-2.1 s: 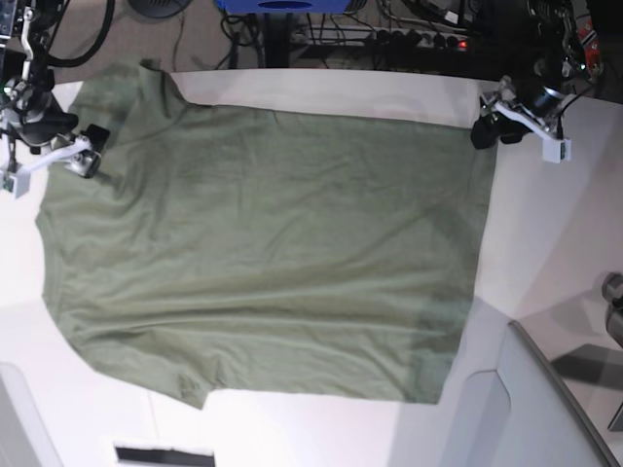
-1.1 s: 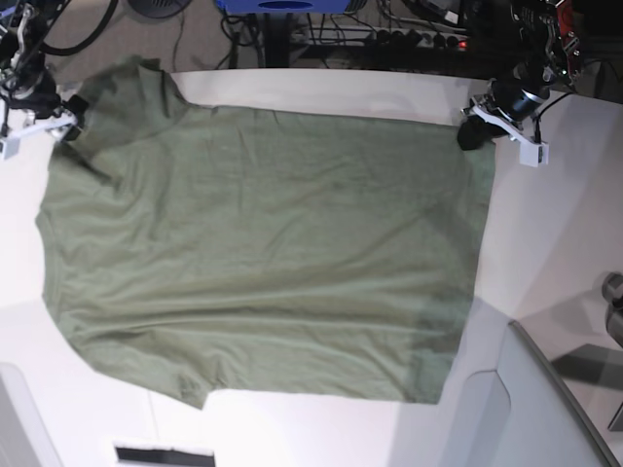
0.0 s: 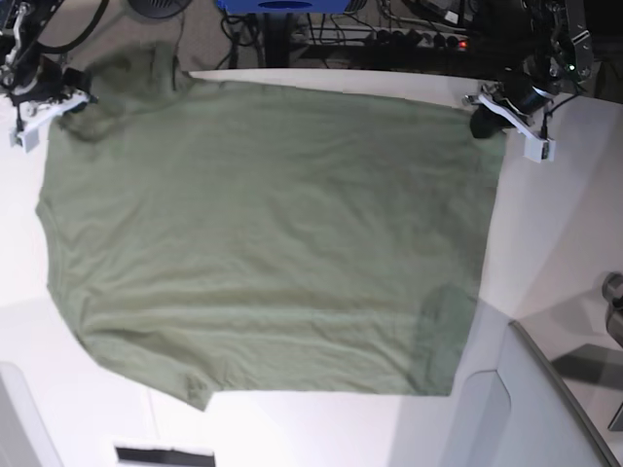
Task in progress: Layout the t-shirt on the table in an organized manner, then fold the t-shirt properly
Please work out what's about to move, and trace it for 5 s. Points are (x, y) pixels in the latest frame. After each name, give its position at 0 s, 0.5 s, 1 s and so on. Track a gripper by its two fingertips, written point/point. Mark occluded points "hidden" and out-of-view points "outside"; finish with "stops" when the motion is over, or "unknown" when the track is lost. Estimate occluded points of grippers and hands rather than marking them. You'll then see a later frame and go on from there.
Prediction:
green t-shirt: (265, 233) (263, 246) (262, 259) (261, 267) (261, 272) stops
robot's left gripper: (478, 134)/(477, 134) (485, 141)/(484, 141) (485, 192)/(484, 192) (472, 215)/(471, 215) (462, 228)/(461, 228) (457, 221)/(456, 221) (459, 235)/(458, 235) (485, 247)/(441, 250) (523, 215)/(478, 208) (518, 184)/(472, 176) (517, 185)/(472, 178)
robot's right gripper: (87, 113)/(86, 112) (75, 143)/(74, 143) (63, 174)/(61, 174) (66, 210)/(65, 209) (68, 216)/(67, 216) (74, 227)/(73, 227) (72, 233)/(71, 233) (76, 263)/(50, 250) (103, 190)/(75, 176) (96, 160)/(71, 144) (99, 150)/(99, 149)

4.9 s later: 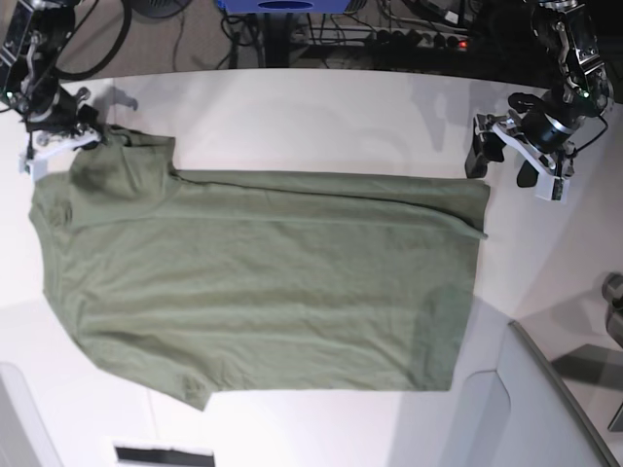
robot's left gripper: (517, 185)/(472, 177) (517, 186)/(471, 178) (517, 184)/(472, 176) (514, 169)/(470, 164) (514, 172)/(470, 166) (515, 169)/(471, 164) (543, 169)/(500, 167) (543, 169)/(500, 167) (542, 169)/(499, 167) (543, 169)/(500, 167) (508, 198)/(463, 188)
robot's right gripper: (97, 147)/(96, 147) (78, 211)/(77, 211) (102, 290)/(102, 289) (119, 316)/(105, 307) (149, 236)/(148, 236) (175, 228)/(175, 228) (195, 274)/(195, 273) (170, 262)/(170, 262) (148, 236)/(148, 236) (175, 274)/(175, 274) (150, 286)/(149, 285)

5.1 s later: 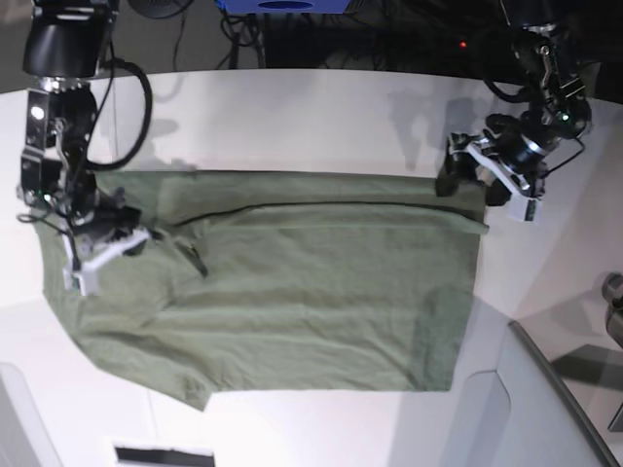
robot's left gripper: (490, 202)/(446, 194) (470, 206)/(428, 203) (441, 228)/(400, 223) (436, 263)/(393, 263) (468, 278)/(424, 278) (466, 228)/(424, 228) (467, 207)/(425, 206) (499, 219)/(454, 217) (519, 217)/(513, 217) (523, 175)/(495, 178) (542, 147)/(521, 157)
robot's right gripper: (146, 261)/(146, 261) (132, 222)/(132, 222) (132, 222)/(132, 222) (133, 218)/(132, 218) (114, 224)/(114, 223) (95, 212)/(95, 211) (101, 207)/(101, 207) (89, 217)/(89, 217) (35, 210)/(27, 178) (49, 212)/(46, 180) (60, 205)/(59, 192)

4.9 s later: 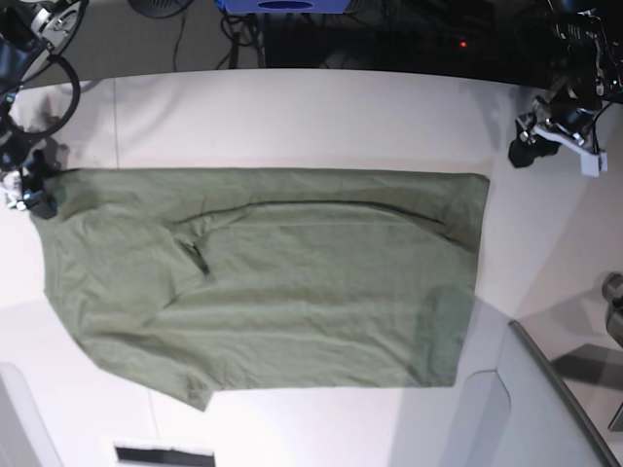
green t-shirt: (261, 278) (261, 278) (261, 278) (261, 278) (264, 285) (267, 280) (267, 265) (267, 250) (267, 235) (267, 226) (268, 221)
robot's left gripper: (538, 158)/(515, 167) (539, 150)/(516, 161) (488, 184)/(456, 198) (472, 185)/(465, 189) (481, 217)/(480, 217) (500, 216)/(499, 216) (499, 188)/(498, 188) (499, 158)/(498, 158) (502, 144)/(501, 144) (501, 128)/(500, 129) (500, 122)/(499, 122)
robot's right gripper: (53, 215)/(51, 188) (66, 197)/(66, 196) (67, 196)/(67, 195) (67, 196)/(67, 195) (59, 227)/(59, 226) (50, 245)/(50, 244) (55, 207)/(54, 206) (62, 167)/(62, 166) (61, 145)/(60, 144) (63, 141)/(63, 140) (63, 132)/(63, 131)

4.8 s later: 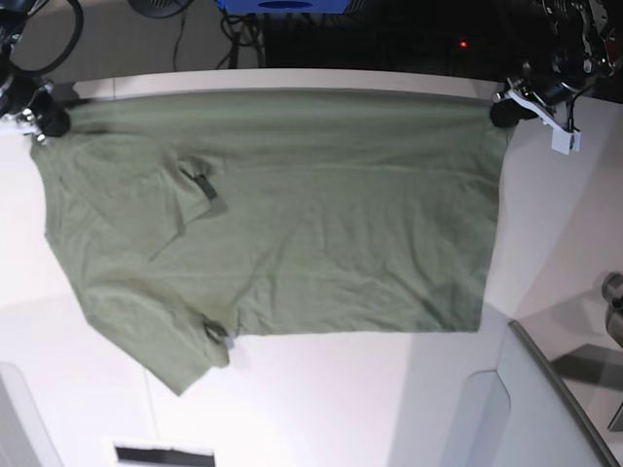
green t-shirt: (267, 223) (272, 218) (275, 214) (275, 214) (275, 214) (275, 214) (275, 214) (274, 212) (274, 209) stops
robot's left gripper: (501, 125)/(500, 125) (500, 123)/(498, 123) (505, 116)/(483, 119) (589, 136)/(550, 144) (535, 219)/(492, 208) (502, 250)/(459, 246) (457, 244)/(414, 233) (417, 230)/(375, 211) (405, 224)/(364, 206) (411, 225)/(371, 206) (479, 232)/(438, 224)
robot's right gripper: (63, 134)/(63, 133) (63, 132)/(63, 131) (60, 144)/(55, 129) (14, 145)/(8, 129) (34, 267)/(17, 261) (90, 271)/(73, 265) (82, 273)/(81, 272) (75, 264)/(74, 264) (94, 249)/(93, 250) (104, 221)/(82, 220) (99, 285)/(70, 279)

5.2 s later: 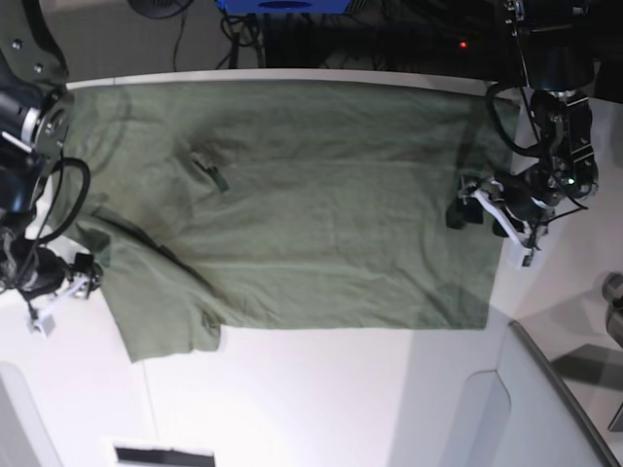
robot's left gripper: (494, 233)/(454, 227) (501, 235)/(461, 229) (503, 235)/(462, 229) (520, 237)/(479, 230) (520, 255)/(483, 258) (470, 249)/(465, 249) (471, 234)/(470, 234) (496, 208)/(482, 205) (542, 233)/(511, 234) (508, 274)/(481, 283) (503, 271)/(488, 276)
robot's right gripper: (101, 286)/(74, 280) (111, 275)/(84, 268) (108, 271)/(106, 271) (89, 294)/(88, 294) (92, 292)/(90, 292) (95, 292)/(93, 292) (95, 293)/(93, 293) (94, 294)/(92, 293) (94, 294)/(92, 293) stops

